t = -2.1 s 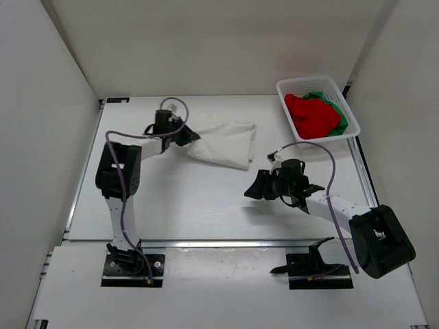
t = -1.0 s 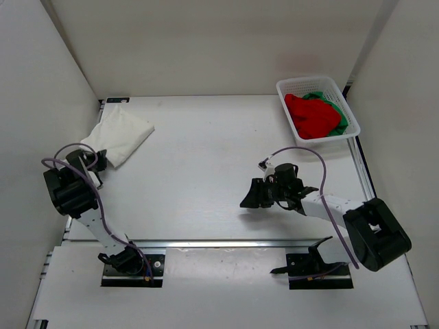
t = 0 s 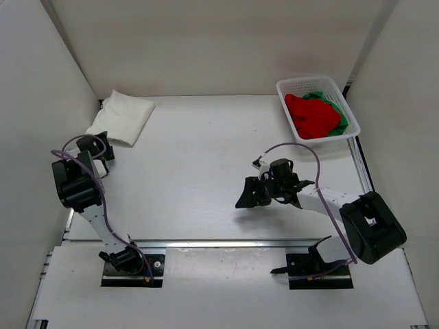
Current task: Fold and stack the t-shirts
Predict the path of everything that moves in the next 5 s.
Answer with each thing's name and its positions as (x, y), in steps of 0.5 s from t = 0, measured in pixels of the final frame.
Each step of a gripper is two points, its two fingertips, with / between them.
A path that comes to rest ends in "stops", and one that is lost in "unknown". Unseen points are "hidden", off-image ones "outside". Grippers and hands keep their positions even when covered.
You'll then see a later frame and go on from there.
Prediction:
red t-shirt: (312, 117) (312, 117) (312, 117) (312, 117) (312, 117) (312, 117) (312, 117) (312, 117) (283, 118) (213, 153) (224, 175)
robot's left gripper: (111, 145)/(106, 132) (144, 118)/(144, 118) (148, 126)/(148, 126) (201, 116)/(201, 116) (224, 151)/(227, 151) (229, 201)/(229, 201) (224, 205)/(224, 205) (224, 203)/(224, 203) (211, 185)/(211, 185) (180, 178)/(182, 176) (176, 180)/(178, 179)
robot's right gripper: (235, 206)/(246, 204) (243, 202)/(245, 202) (252, 193)/(253, 193) (251, 174)/(253, 174) (257, 155)/(259, 155) (300, 115)/(306, 118) (301, 113)/(309, 118) (299, 110)/(300, 111) (271, 41)/(274, 41) (253, 81)/(255, 80) (252, 129)/(258, 131)

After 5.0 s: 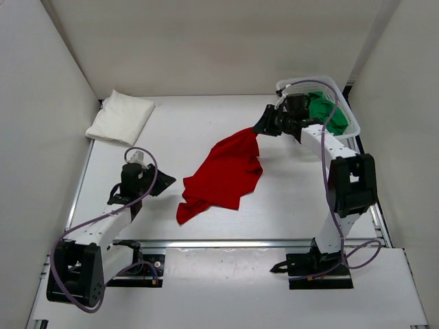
red t-shirt: (224, 175) (224, 175) (224, 175) (225, 174) (228, 171) (228, 171) (229, 171) (229, 172) (222, 168) stops
robot's left gripper: (173, 181)/(175, 179) (230, 197)/(235, 199) (233, 203)/(235, 203) (229, 196)/(231, 197) (237, 205)/(248, 211) (239, 204)/(244, 207) (236, 202)/(247, 208) (238, 200)/(238, 200) (182, 129)/(182, 129) (179, 149)/(188, 146) (188, 206)/(201, 204)
robot's right gripper: (251, 130)/(255, 131) (263, 164)/(268, 165) (249, 189)/(259, 191) (253, 191)/(255, 192) (255, 192)/(257, 193) (255, 194)/(257, 195) (255, 194)/(257, 195) (257, 196)/(259, 196) (262, 189)/(264, 190) (265, 178)/(267, 179) (263, 188)/(265, 189)

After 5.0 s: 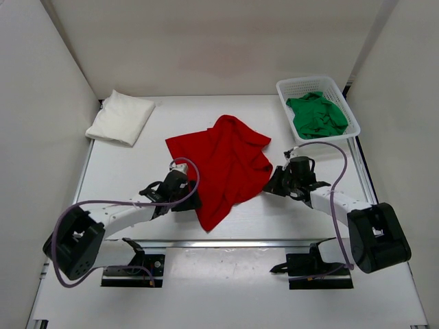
red t-shirt: (222, 165) (221, 164) (221, 162) (222, 162) (222, 162) (224, 160) (222, 151) (221, 149) (222, 147) (227, 155) (228, 156)
robot's left gripper: (188, 206)/(201, 204) (167, 159)/(169, 158) (161, 184)/(168, 179) (163, 185)/(167, 182) (163, 172)/(163, 172) (159, 150)/(159, 150) (158, 142)/(158, 142) (160, 141)/(160, 141) (161, 138)/(161, 138) (162, 134)/(162, 134) (163, 138)/(163, 138)
robot's right gripper: (263, 188)/(265, 189) (262, 205)/(265, 206) (265, 191)/(269, 191) (258, 197)/(262, 197) (263, 190)/(273, 192) (265, 176)/(268, 177) (265, 135)/(274, 138) (215, 186)/(223, 184) (219, 184)/(221, 183) (238, 203)/(254, 196) (265, 191)/(268, 191)

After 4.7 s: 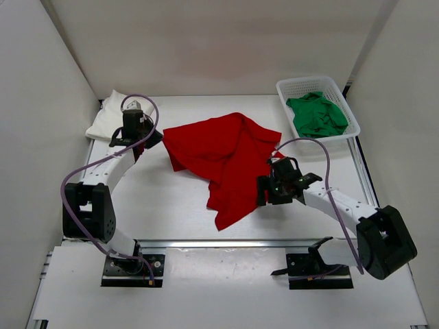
red t-shirt: (228, 159) (228, 154) (230, 151) (230, 151) (224, 144) (224, 149) (227, 154) (214, 113) (213, 135) (212, 157) (211, 160)
robot's left gripper: (162, 136)/(162, 136) (164, 153)/(164, 153) (156, 162)/(156, 162) (163, 165)/(163, 165) (170, 155)/(170, 155) (123, 78)/(123, 78) (142, 97)/(142, 97) (126, 55)/(126, 55) (122, 84)/(122, 84) (138, 174)/(138, 174) (143, 171)/(143, 171)
robot's right gripper: (257, 203)/(274, 202) (261, 160)/(264, 161) (260, 190)/(273, 191) (266, 201)/(274, 202) (274, 197)/(276, 197) (311, 87)/(314, 87) (285, 74)/(287, 74) (291, 35)/(293, 35) (301, 92)/(303, 92) (278, 207)/(280, 207) (278, 201)/(280, 202)

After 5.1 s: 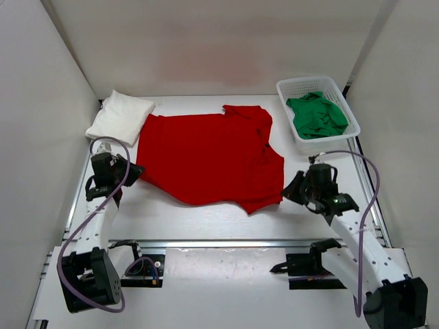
red t-shirt: (211, 159) (209, 148) (208, 145) (208, 145) (208, 145) (208, 145) (208, 145) (208, 145) (212, 143) (227, 137) (226, 145)
robot's left gripper: (143, 168)/(143, 168) (137, 153)/(137, 153) (136, 152)/(137, 150) (136, 169)/(138, 165) (137, 180)/(139, 174) (138, 174)/(139, 172) (138, 173)/(138, 173) (134, 170)/(134, 170) (136, 138)/(136, 138) (116, 85)/(116, 85) (142, 107)/(142, 107)
robot's right gripper: (281, 192)/(283, 193) (268, 146)/(270, 147) (261, 127)/(263, 128) (261, 140)/(271, 143) (268, 177)/(278, 180) (275, 172)/(285, 178) (276, 169)/(282, 173) (279, 169)/(281, 170) (285, 157)/(287, 158) (318, 77)/(321, 77) (284, 94)/(286, 95)

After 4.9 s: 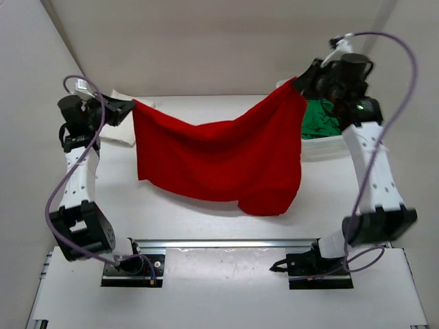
red t-shirt: (227, 156) (224, 101) (211, 113) (215, 144) (216, 163) (215, 166) (215, 167) (215, 173) stops
robot's left gripper: (136, 102)/(136, 102) (145, 75)/(145, 75) (141, 112)/(141, 112) (144, 166)/(144, 166) (131, 189)/(131, 189) (141, 170)/(143, 168) (181, 194)/(181, 194) (176, 200)/(179, 199) (192, 186)/(194, 186) stops
robot's right gripper: (292, 82)/(295, 82) (294, 54)/(296, 55) (278, 109)/(279, 110) (281, 186)/(283, 187) (284, 206)/(285, 207) (280, 197)/(282, 197) (256, 195)/(258, 195) (264, 188)/(269, 189) (265, 123)/(272, 125) (264, 120)/(271, 123) (267, 125)/(271, 126)

